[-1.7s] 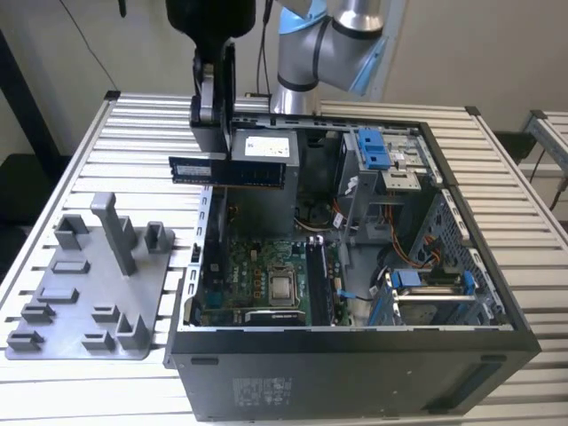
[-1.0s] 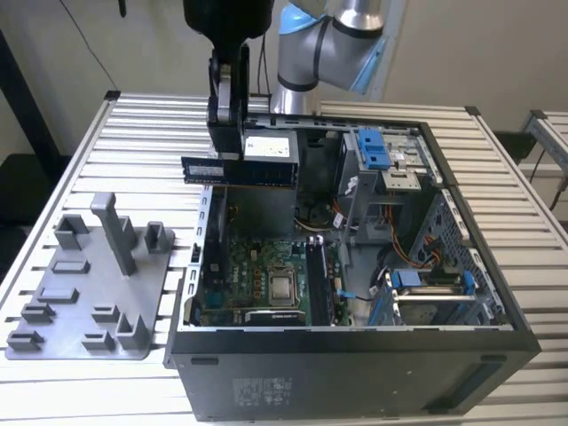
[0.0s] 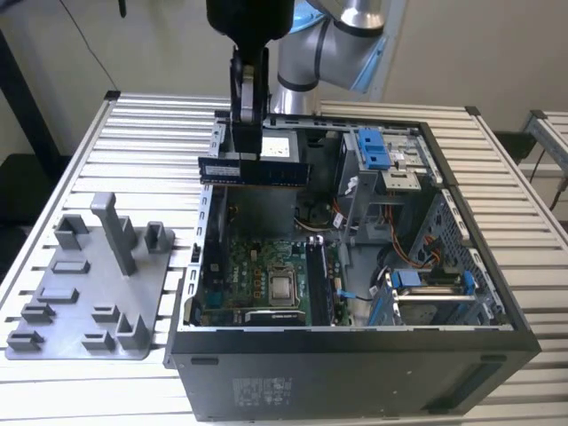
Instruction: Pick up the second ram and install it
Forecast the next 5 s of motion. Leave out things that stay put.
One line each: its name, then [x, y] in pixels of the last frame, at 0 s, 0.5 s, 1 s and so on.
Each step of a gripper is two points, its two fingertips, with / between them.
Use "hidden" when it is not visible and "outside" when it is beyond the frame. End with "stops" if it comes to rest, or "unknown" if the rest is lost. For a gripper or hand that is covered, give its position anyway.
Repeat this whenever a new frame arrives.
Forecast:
blue RAM stick: [254, 173] [262, 173] [271, 173] [280, 173] [288, 173] [297, 173] [306, 173] [317, 173] [324, 173] [332, 174] [342, 174]
black robot gripper: [249, 175]/[250, 170] [258, 175]/[259, 170] [266, 175]/[267, 170] [276, 175]/[276, 170] [285, 175]/[285, 170] [294, 175]/[294, 170] [304, 175]/[304, 170] [315, 175]/[315, 170] [323, 175]/[323, 170] [331, 175]/[331, 170] [341, 175]/[341, 170]

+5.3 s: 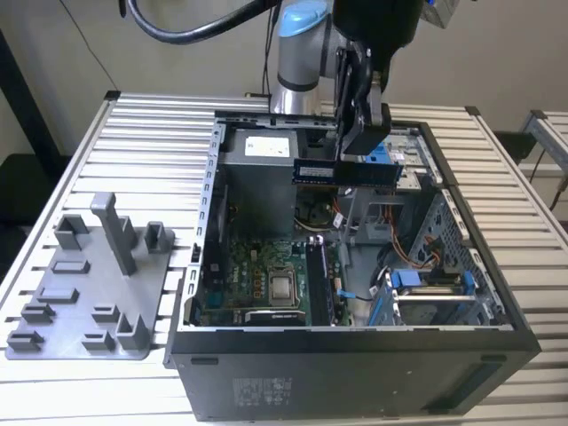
blue RAM stick: [347, 174] [351, 174] [352, 171] [351, 166] [347, 155] [345, 146] [342, 136] [340, 128] stops
black robot gripper: [346, 175]/[346, 170] [351, 175]/[350, 170] [352, 172]/[351, 167] [351, 168]/[350, 162] [347, 156]/[346, 151] [344, 147]/[343, 143] [340, 136]/[339, 132] [338, 128]/[337, 124] stops

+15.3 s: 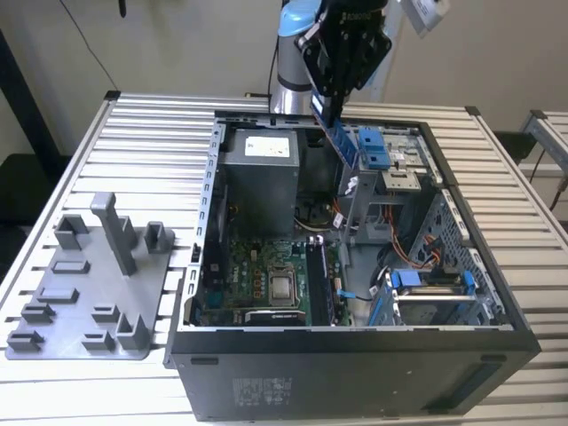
blue RAM stick: [334, 128] [333, 128] [333, 128] [332, 128] [332, 128] [332, 128] [332, 130] [332, 133] [332, 135] [332, 138] [333, 140]
black robot gripper: [328, 123]/[334, 122] [328, 123]/[334, 122] [328, 123]/[334, 122] [328, 123]/[334, 122] [328, 123]/[334, 123] [328, 124]/[334, 124] [328, 126]/[334, 126] [328, 128]/[335, 128] [328, 130]/[335, 130] [329, 133]/[335, 133] [330, 135]/[336, 135]

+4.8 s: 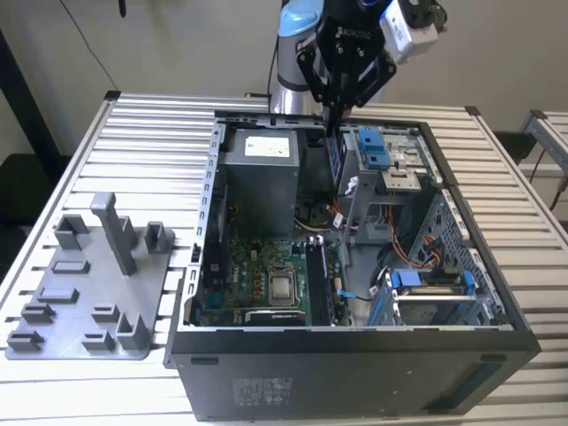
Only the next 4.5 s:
blue RAM stick: [333, 140] [333, 141] [333, 142] [334, 145] [335, 148] [336, 151] [336, 153] [336, 154] [336, 155] [336, 160]
black robot gripper: [329, 135]/[335, 135] [330, 136]/[336, 136] [330, 137]/[337, 137] [331, 140]/[337, 140] [332, 144]/[338, 144] [333, 147]/[339, 147] [333, 148]/[339, 148] [333, 150]/[340, 150] [334, 151]/[340, 151] [334, 157]/[340, 157]

